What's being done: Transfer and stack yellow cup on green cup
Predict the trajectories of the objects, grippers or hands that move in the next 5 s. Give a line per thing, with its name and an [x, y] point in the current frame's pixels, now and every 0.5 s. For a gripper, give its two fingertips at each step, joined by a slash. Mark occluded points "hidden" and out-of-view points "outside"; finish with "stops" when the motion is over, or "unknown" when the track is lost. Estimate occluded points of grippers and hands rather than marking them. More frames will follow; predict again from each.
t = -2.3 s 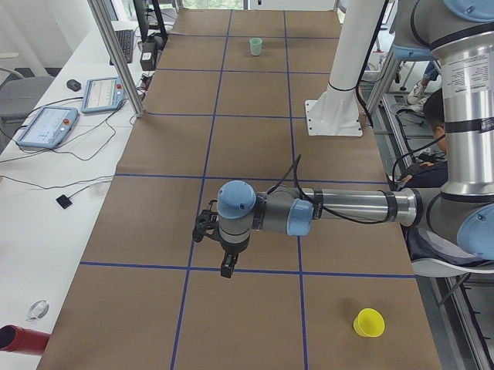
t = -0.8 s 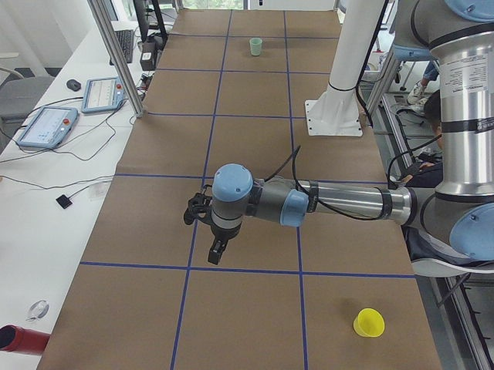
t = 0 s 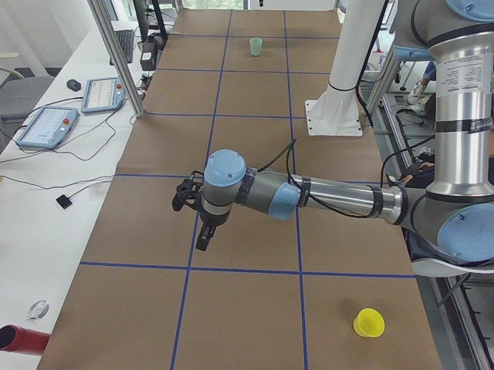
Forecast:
robot's left gripper: [201, 243]/[213, 218] [197, 230]/[207, 205] [211, 263]/[209, 236] [244, 302]/[223, 277] [280, 336]/[246, 316] [298, 345]/[258, 334] [316, 336]/[275, 338] [347, 324]/[312, 340] [336, 294]/[311, 314] [342, 286]/[323, 308] [347, 296]/[331, 319]

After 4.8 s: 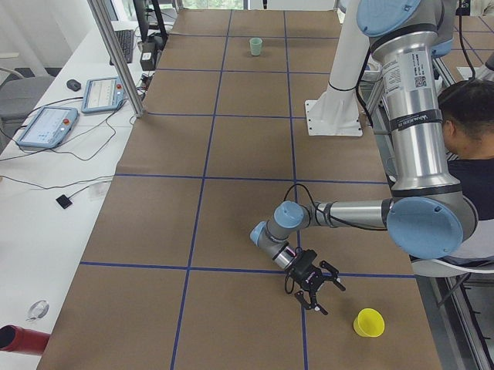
yellow cup: [369, 323] [369, 323] [369, 323] [369, 323] [369, 323] [369, 323] [370, 324] [372, 325] [381, 331] [389, 338] [387, 347]
robot's left gripper: [345, 293]/[329, 315] [351, 298]/[337, 322] [357, 302]/[347, 327] [365, 310]/[356, 338] [368, 309]/[362, 337] [372, 311]/[368, 340] [374, 312]/[370, 341] [376, 317]/[373, 339] [378, 317]/[374, 339] [392, 328]/[388, 350] [412, 344]/[404, 368]

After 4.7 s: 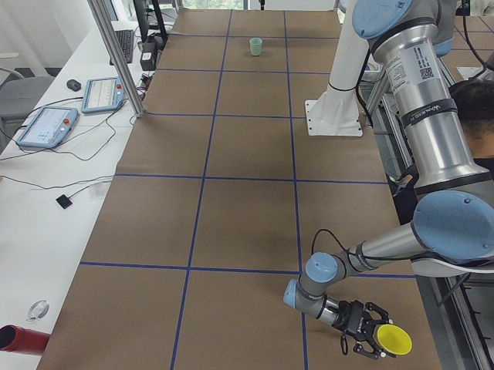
yellow cup: [392, 340] [384, 351] [376, 362] [337, 365] [287, 364] [237, 363] [202, 299] [168, 227] [170, 172] [193, 127] [216, 95]
robot's left gripper: [400, 332]/[395, 356] [414, 351]/outside outside outside outside outside/[212, 366] [160, 327]/[154, 303] [144, 250]/[152, 229] [160, 166]/[175, 154] [190, 119]/[207, 112] [210, 104]/[227, 102]
robot's right gripper: [268, 15]/[267, 9] [266, 16]/[265, 9] [263, 15]/[261, 9] [262, 15]/[260, 9] [262, 15]/[260, 9] [261, 15]/[259, 9] [260, 15]/[258, 10] [255, 15]/[252, 9] [253, 14]/[250, 8] [250, 13]/[246, 9] [239, 16]/[236, 14]

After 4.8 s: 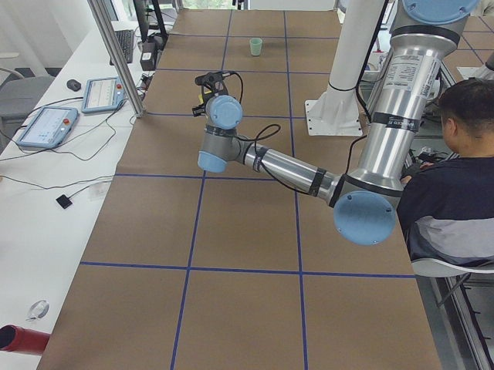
yellow cup: [208, 98] [229, 90] [245, 83] [246, 82] stops
robot's left gripper: [201, 109]/[219, 105] [227, 98]/[243, 98] [239, 89]/[254, 89] [240, 87]/[254, 86] [238, 85]/[253, 84] [239, 84]/[253, 83] [241, 84]/[255, 83] stops
robot's right gripper: [244, 13]/[240, 10] [234, 22]/[232, 21] [234, 35]/[234, 36] [240, 49]/[242, 49] [247, 57]/[248, 57] [244, 62]/[246, 61] [242, 65]/[244, 63] [240, 69]/[242, 66] [243, 73]/[244, 70] [245, 76]/[245, 74] [245, 76]/[245, 76]

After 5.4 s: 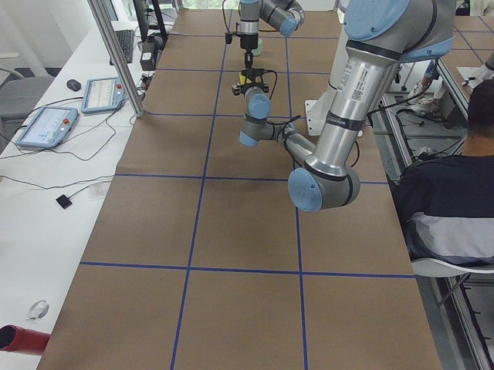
yellow cup: [248, 79] [236, 66] [224, 53] [215, 42] [213, 33] [214, 26] [224, 23] [235, 20] [243, 20] [251, 25] [256, 31]
robot's left gripper: [240, 85]/[259, 84] [239, 88]/[258, 87] [230, 107]/[248, 102] [209, 122]/[225, 113] [187, 153]/[201, 141] [170, 189]/[188, 176] [157, 220]/[179, 204] [168, 259]/[188, 236] [188, 276]/[204, 250] [204, 273]/[218, 247] [206, 272]/[220, 246]
robot's right gripper: [244, 75]/[245, 75] [235, 65]/[235, 65] [221, 50]/[221, 50] [216, 40]/[216, 39] [215, 30]/[215, 29] [219, 23]/[219, 23] [230, 22]/[230, 22] [240, 20]/[240, 20] [250, 21]/[250, 21] [259, 27]/[259, 27] [261, 32]/[261, 32]

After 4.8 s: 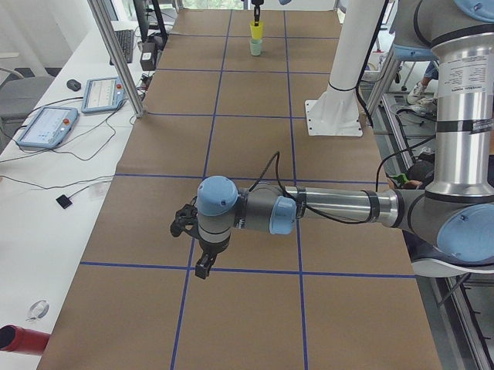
yellow cup: [256, 31] [256, 32] [255, 33] [255, 35] [255, 38] [255, 42] stops
robot's left gripper: [206, 272]/[220, 246] [206, 272]/[221, 246] [207, 272]/[221, 246] [207, 272]/[221, 246] [209, 273]/[223, 247] [211, 276]/[224, 249] [213, 278]/[227, 251] [218, 280]/[229, 253] [225, 277]/[234, 250] stops
robot's right gripper: [261, 32]/[261, 32] [261, 33]/[261, 33] [260, 35]/[260, 35] [260, 36]/[260, 35] [260, 37]/[260, 36] [259, 40]/[259, 36] [256, 32]/[255, 27] [256, 14]/[254, 7] [264, 5]/outside [269, 4]/outside [269, 5]/outside

